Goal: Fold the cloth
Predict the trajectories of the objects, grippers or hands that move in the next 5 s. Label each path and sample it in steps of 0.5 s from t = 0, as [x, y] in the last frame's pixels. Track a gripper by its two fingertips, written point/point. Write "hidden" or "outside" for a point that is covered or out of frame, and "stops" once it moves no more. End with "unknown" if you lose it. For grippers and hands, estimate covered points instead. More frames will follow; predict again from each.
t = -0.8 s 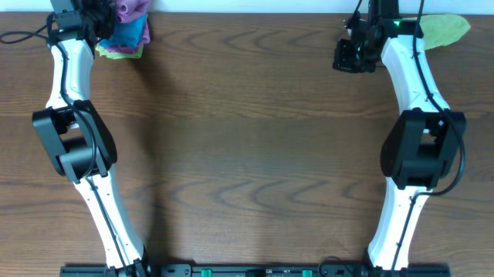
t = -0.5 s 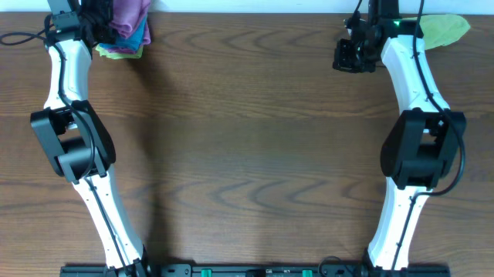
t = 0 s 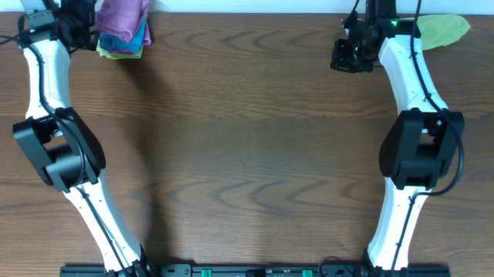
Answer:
robot's left gripper: [96, 30]/outside [73, 52]/[85, 19] [83, 41]/[118, 23] [63, 19]/[112, 5] [102, 83]/[154, 81] [130, 116]/[176, 114] [128, 125]/[172, 116] [121, 129]/[166, 131] [128, 162]/[168, 164] [133, 171]/[171, 173] [130, 169]/[169, 170]
robot's right gripper: [332, 65]/[332, 65] [321, 64]/[343, 68] [341, 60]/[379, 58] [369, 53]/[418, 45] [385, 121]/[443, 111] [373, 164]/[425, 158] stops

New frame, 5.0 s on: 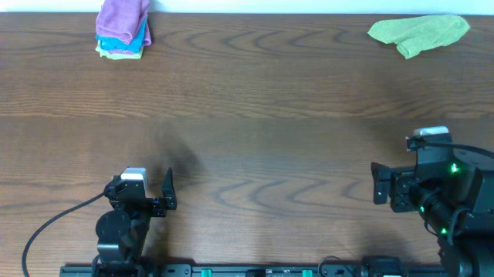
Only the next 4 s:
robot's right gripper: [372, 165]/[424, 159] [372, 165]/[424, 159] [372, 165]/[424, 159] [380, 188]/[436, 183] [364, 190]/[413, 185] [351, 194]/[395, 188] [342, 200]/[382, 193] [340, 200]/[379, 194] [339, 200]/[378, 194]

